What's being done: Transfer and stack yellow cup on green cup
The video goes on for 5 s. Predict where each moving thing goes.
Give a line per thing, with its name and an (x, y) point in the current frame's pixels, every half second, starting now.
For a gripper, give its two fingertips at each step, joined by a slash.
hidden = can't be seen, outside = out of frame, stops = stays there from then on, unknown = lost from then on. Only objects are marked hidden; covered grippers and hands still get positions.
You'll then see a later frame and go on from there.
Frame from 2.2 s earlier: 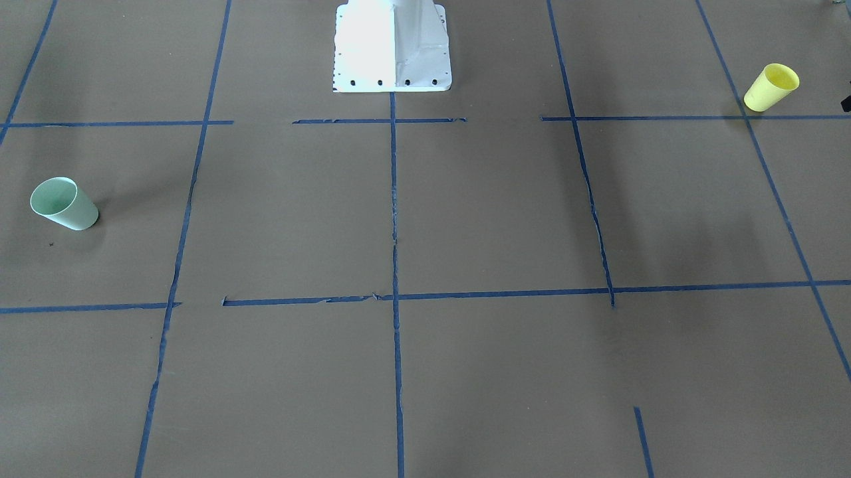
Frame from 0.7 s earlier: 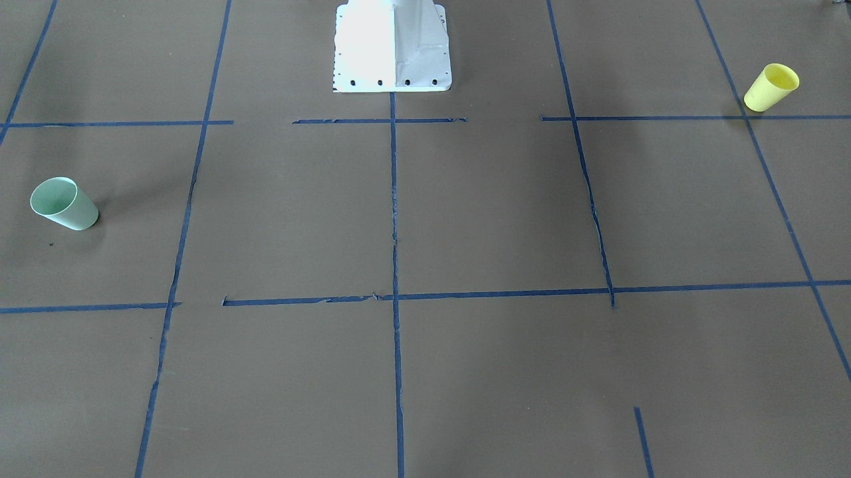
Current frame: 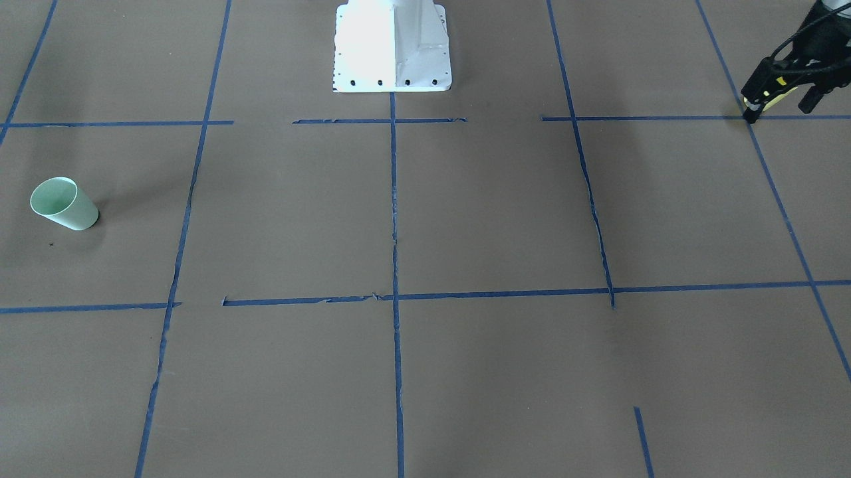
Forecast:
yellow cup: (770, 88) (770, 88) (770, 88) (770, 88) (770, 88) (770, 88) (770, 88) (774, 88) (780, 88) (793, 88) (810, 90)
robot's left gripper: (800, 112)/(750, 122) (752, 103)/(714, 129) (737, 74)/(716, 111) (731, 55)/(734, 90) (742, 66)/(756, 95) (743, 79)/(755, 106) (752, 85)/(762, 112) (773, 83)/(783, 111) (782, 86)/(790, 107) (794, 82)/(802, 103) (827, 94)/(832, 116)

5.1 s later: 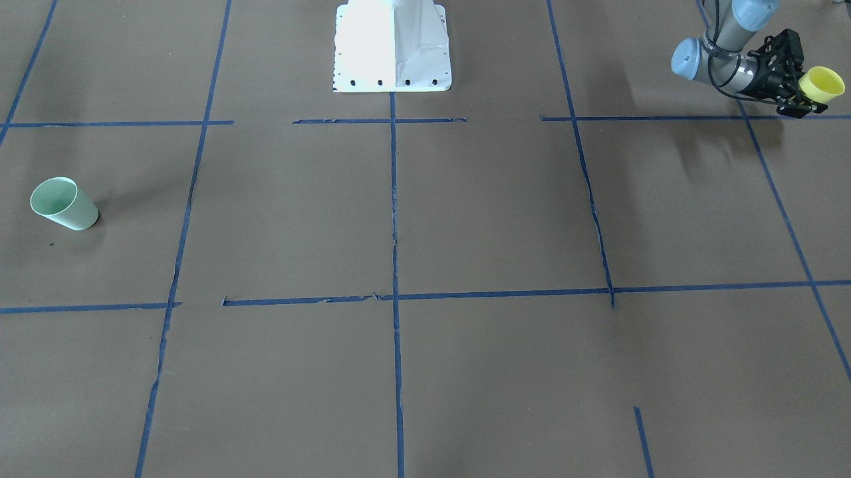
yellow cup: (812, 90) hidden hidden hidden hidden hidden hidden hidden (467, 247) (443, 247) (416, 247)
robot's left gripper: (833, 98)/(838, 120) outside outside outside outside outside (816, 318)/(762, 303) (602, 295)/(553, 287) (500, 276)/(451, 276) (438, 279)/(391, 281) (420, 274)/(374, 276)
robot's right gripper: outside outside outside outside outside outside outside outside (34, 172)/outside (114, 175)/(46, 183) (223, 195)/(153, 199)

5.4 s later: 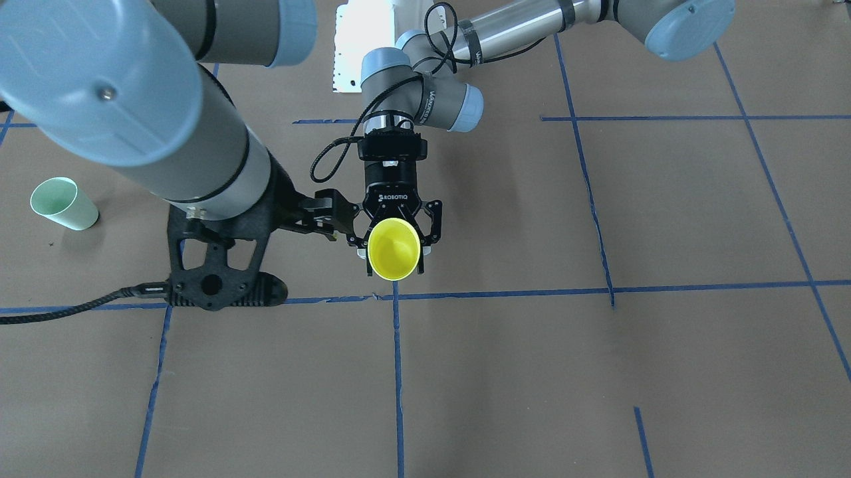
yellow cup: (394, 247) (394, 247) (394, 247) (394, 247) (394, 247) (394, 247) (398, 248) (405, 249) (411, 251) (368, 256) (319, 263)
robot's left gripper: (419, 274)/(373, 276) (419, 274)/(373, 276) (420, 274)/(374, 276) (420, 274)/(375, 276) (420, 274)/(374, 276) (420, 274)/(374, 275) (419, 274)/(374, 275) (427, 271)/(370, 273) (432, 270)/(372, 273) (434, 271)/(375, 274) (444, 269)/(383, 268)
robot's right gripper: (316, 227)/(241, 228) (367, 231)/(297, 232) (383, 246)/(316, 251) (395, 251)/(336, 256) (397, 253)/(344, 259) (384, 258)/(351, 262) (373, 258)/(365, 259) (372, 256)/(371, 256) (380, 253)/(377, 253) (371, 254)/(368, 254) (311, 271)/(308, 271)

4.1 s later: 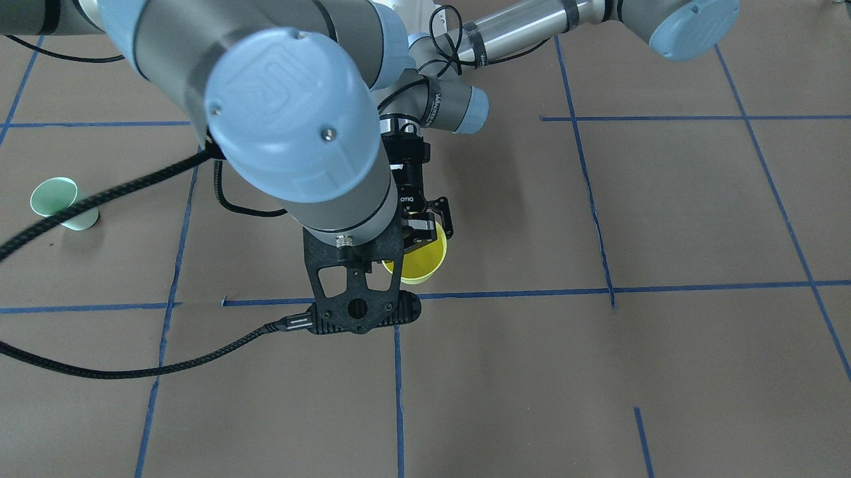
yellow cup: (412, 251) (363, 257) (313, 263) (241, 239) (155, 198) (84, 169) (54, 174) (24, 179) (28, 180) (38, 185) (48, 192)
robot's left gripper: (432, 270)/(373, 273) (434, 271)/(375, 273) (449, 271)/(387, 269) (516, 304)/(451, 299) (605, 325)/(544, 318) (640, 274)/(583, 273) (638, 233)/(583, 238) (635, 229)/(580, 233) stops
robot's right gripper: (380, 253)/(378, 253) (368, 255)/(365, 255) (302, 272)/(299, 272) (216, 243)/(213, 244) (119, 193)/(117, 193) (38, 168)/(36, 169) outside outside (7, 185)/(5, 185) (7, 185)/(5, 186) (22, 180)/outside

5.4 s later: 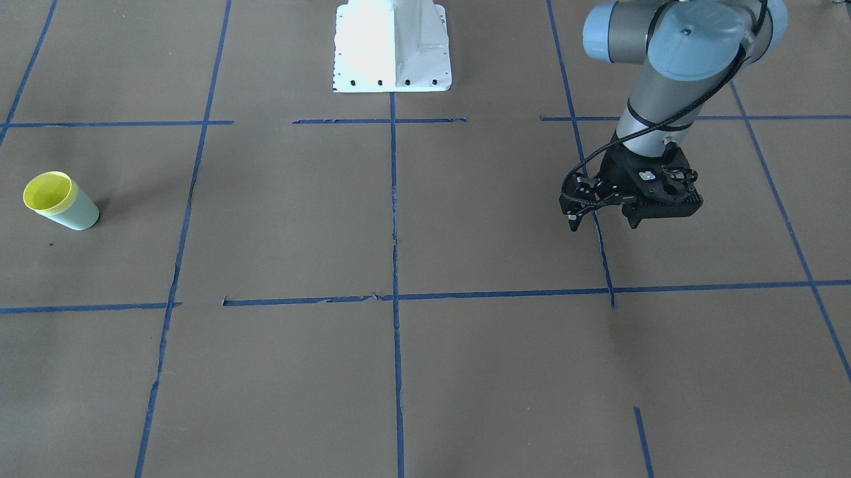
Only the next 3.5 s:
robot's left gripper: (630, 225)/(575, 227) (684, 222)/(629, 212) (823, 200)/(766, 185) outside/(830, 148) outside outside outside outside

